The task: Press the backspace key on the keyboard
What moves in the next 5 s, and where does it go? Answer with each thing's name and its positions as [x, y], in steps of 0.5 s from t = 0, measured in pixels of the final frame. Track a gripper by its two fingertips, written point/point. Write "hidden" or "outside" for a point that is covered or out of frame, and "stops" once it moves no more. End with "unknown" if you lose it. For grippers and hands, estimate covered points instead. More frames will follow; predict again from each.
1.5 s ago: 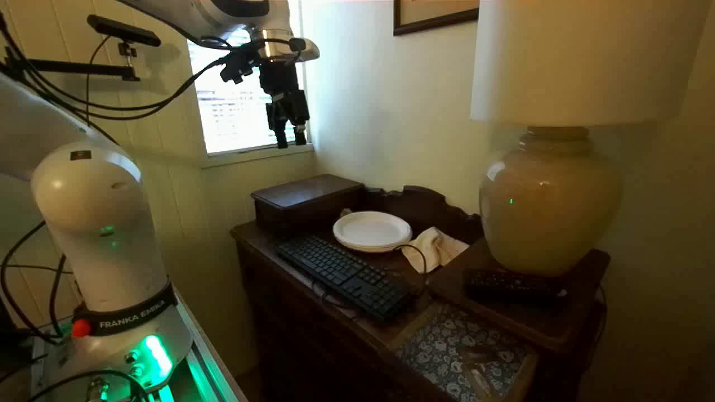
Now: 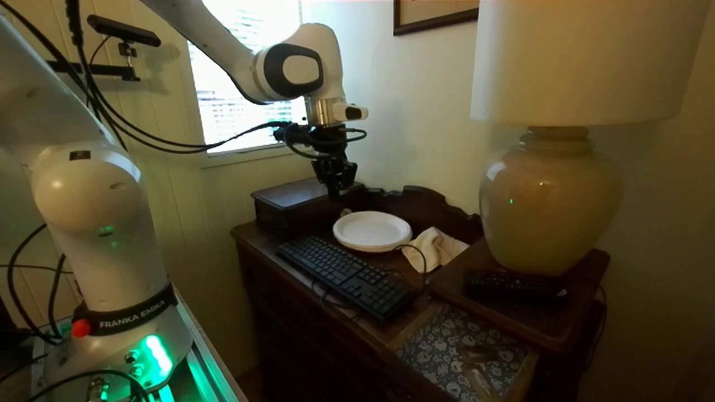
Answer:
gripper: [343, 203]/[334, 201] [348, 222]/[348, 222] [346, 234]/[346, 233] [349, 237]/[349, 237] [353, 250]/[353, 250] [354, 257]/[354, 257] [356, 260]/[356, 260] [357, 263]/[357, 263] [357, 268]/[357, 268] [360, 261]/[360, 261] [349, 241]/[349, 241]

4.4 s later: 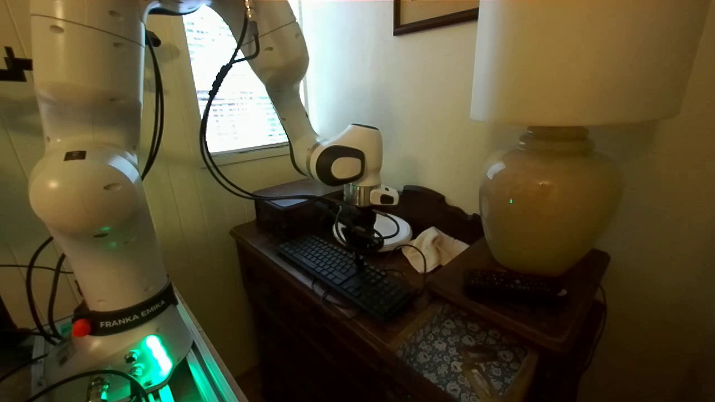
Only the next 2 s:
gripper: [360, 265]/[359, 265] [352, 244]/[352, 244] [349, 221]/[345, 219] [353, 199]/[336, 193] [356, 193]/[332, 188]

